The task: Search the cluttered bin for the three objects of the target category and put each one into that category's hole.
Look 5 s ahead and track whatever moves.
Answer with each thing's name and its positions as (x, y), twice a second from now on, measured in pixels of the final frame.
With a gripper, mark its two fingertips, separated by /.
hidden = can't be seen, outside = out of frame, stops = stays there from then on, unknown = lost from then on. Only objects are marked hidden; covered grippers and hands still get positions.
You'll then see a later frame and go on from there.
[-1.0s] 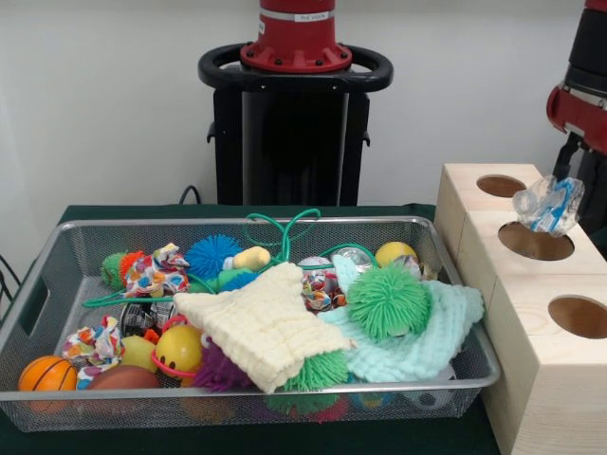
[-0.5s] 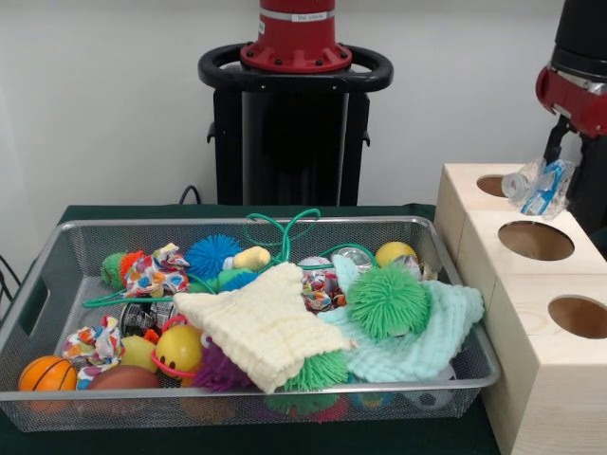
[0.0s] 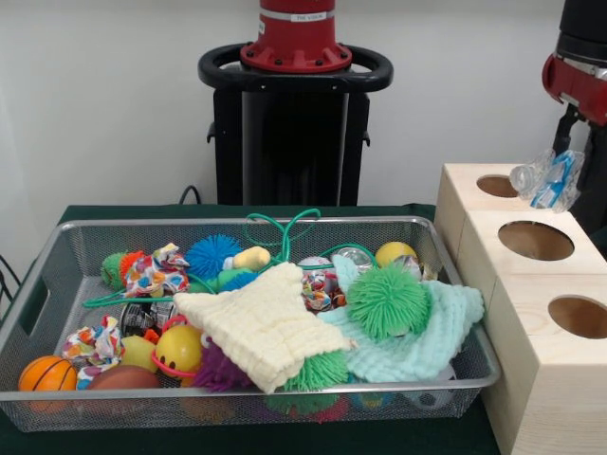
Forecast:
crushed clear plastic bottle with blue label: (549, 181) (540, 191) (509, 220) (519, 227) (536, 233) (569, 228) (590, 212) (563, 201) (528, 206) (520, 231) (522, 231)
gripper: (577, 199)/(554, 181) (564, 212)/(543, 192) (532, 241)/(512, 220) (536, 252)/(515, 230) (561, 266)/(538, 244) outside/(582, 240) outside (601, 230)/(575, 208) (552, 233)/(530, 211) (548, 269)/(525, 248) (548, 270)/(526, 248)

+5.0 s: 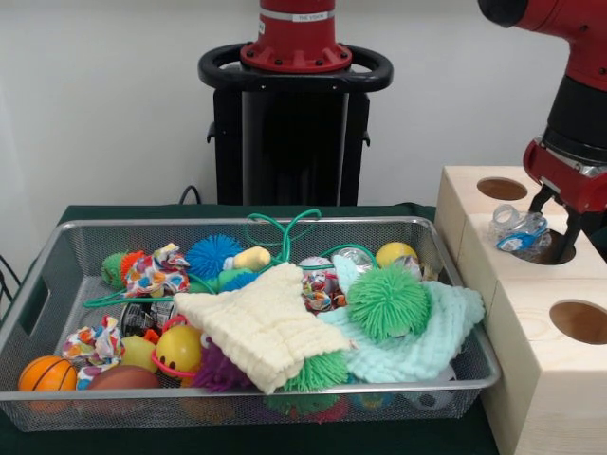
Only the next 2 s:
crushed clear plastic bottle with blue label: (522, 231) (525, 232) (539, 230) stops
gripper: (548, 270)/(526, 248) (549, 269)/(527, 248) (566, 262)/(544, 241) stops

